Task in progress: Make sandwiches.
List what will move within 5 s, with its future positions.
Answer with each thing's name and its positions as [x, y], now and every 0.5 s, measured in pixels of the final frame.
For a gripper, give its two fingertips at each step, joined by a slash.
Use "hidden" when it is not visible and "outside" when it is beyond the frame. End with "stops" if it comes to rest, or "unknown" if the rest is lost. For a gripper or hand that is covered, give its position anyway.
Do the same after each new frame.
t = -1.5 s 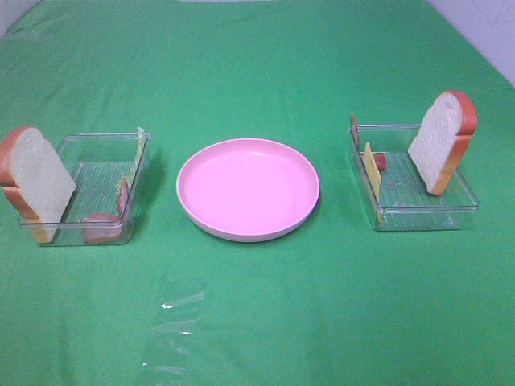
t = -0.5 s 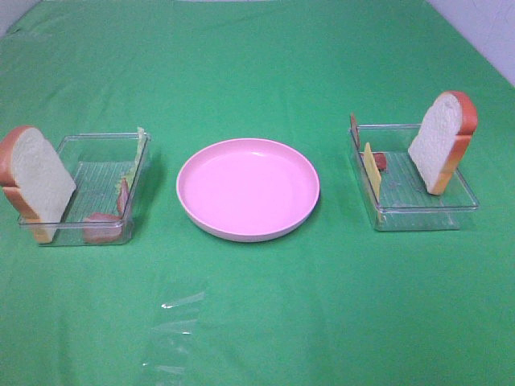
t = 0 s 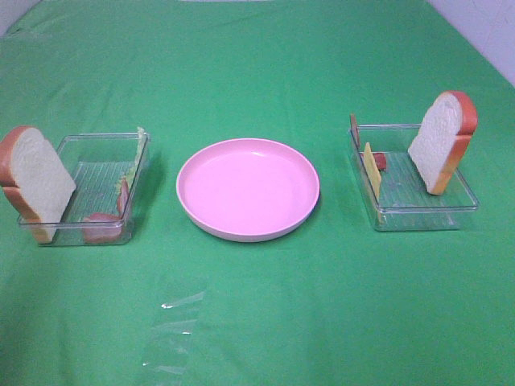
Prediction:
white bread slice: [35, 183] [35, 183] [35, 183] [35, 183] [35, 183] [35, 183] [39, 184] [42, 132] [44, 60] [147, 43] [234, 121]
left gripper: outside outside outside [0, 168]/[70, 176] [4, 172]/[54, 178] [7, 172]/[47, 177] [15, 173]/[40, 176] outside outside [122, 37]/[145, 23] [205, 118]/[224, 108]

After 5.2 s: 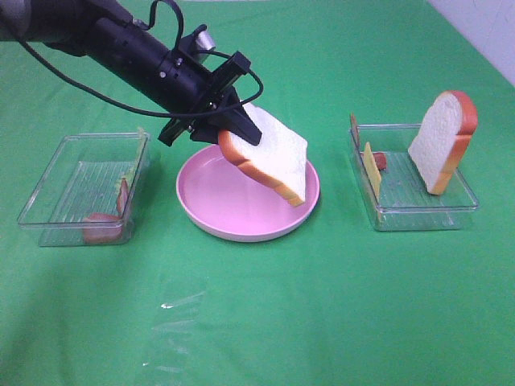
white bread slice: [266, 154] [265, 160] [258, 168] [248, 178] [243, 184] [241, 190] [238, 195] stops
pale green lettuce leaf: [133, 165] [133, 165] [133, 165] [133, 165] [133, 165] [133, 165] [133, 165] [133, 165] [133, 165] [131, 165] [147, 114]
left gripper: [240, 153]/[258, 144] [239, 159]/[258, 152] [228, 166]/[257, 155] [212, 174]/[255, 156] [185, 166]/[237, 152] [148, 146]/[203, 144] [112, 126]/[170, 136] [119, 137]/[158, 145] [132, 154]/[148, 156] [138, 154]/[144, 155] [142, 98]/[146, 100]

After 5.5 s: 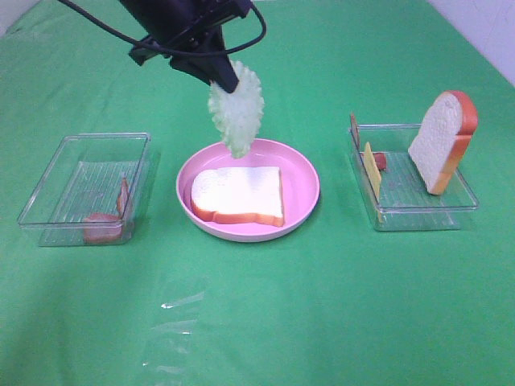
pale green lettuce leaf: [236, 108] [283, 174] [271, 182] [255, 186] [243, 188] stops
left gripper: [229, 92]/[233, 92] [277, 159]/[282, 158] [255, 162]/[277, 165] [228, 161]/[268, 167] [187, 157]/[245, 168] [110, 147]/[185, 165] [42, 140]/[134, 162] [66, 174]/[153, 187] [93, 200]/[170, 207] [95, 201]/[165, 204] [100, 209]/[155, 211]

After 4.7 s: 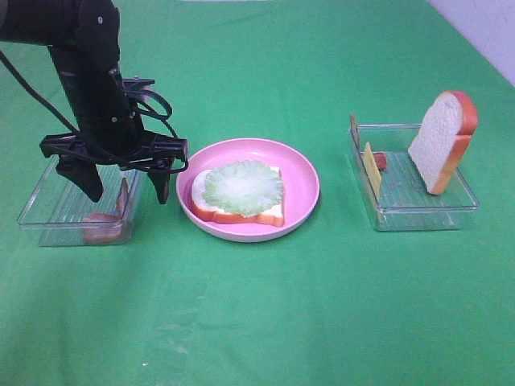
bacon strip: [109, 218] [109, 218] [109, 218] [109, 218] [109, 218] [109, 218] [109, 218] [109, 218] [110, 214] [111, 210] [174, 150]
left gripper: [96, 202]/[163, 203] [102, 212]/[152, 214] [100, 212]/[150, 215] [110, 212]/[140, 214] [117, 212]/[132, 214] [119, 212]/[129, 214] [119, 212]/[128, 214] [116, 213]/[133, 215] [118, 204]/[131, 205] [122, 192]/[127, 194] [172, 134]/[177, 134]

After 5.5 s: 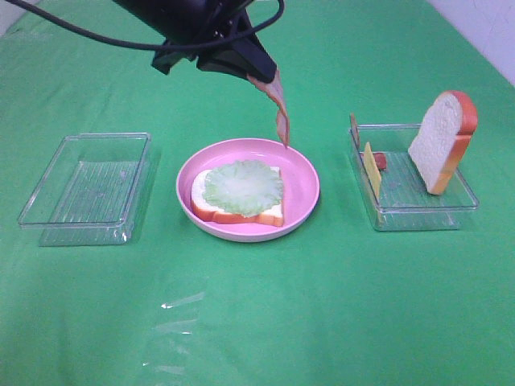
bacon strip: [275, 101] [285, 156] [274, 174] [257, 183] [248, 185] [243, 187] stops
left gripper: [265, 83]/[271, 80] [279, 141]/[285, 139] [259, 161]/[265, 158] [230, 171]/[236, 168] [202, 162]/[239, 164] [183, 156]/[243, 161] outside outside outside outside outside

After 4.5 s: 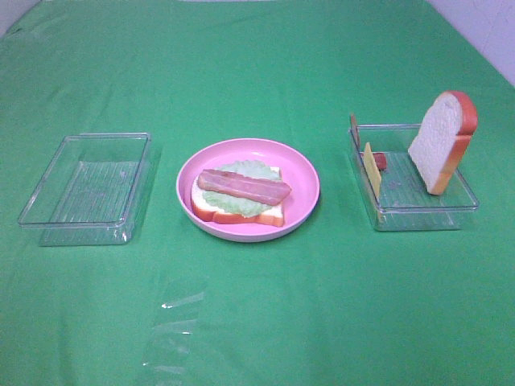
right gripper: outside outside outside outside outside [460, 51]/[500, 54] [374, 79]/[427, 81] [315, 105]/[375, 106] [311, 125]/[367, 126] [313, 127]/[364, 128] [324, 128]/[368, 126]

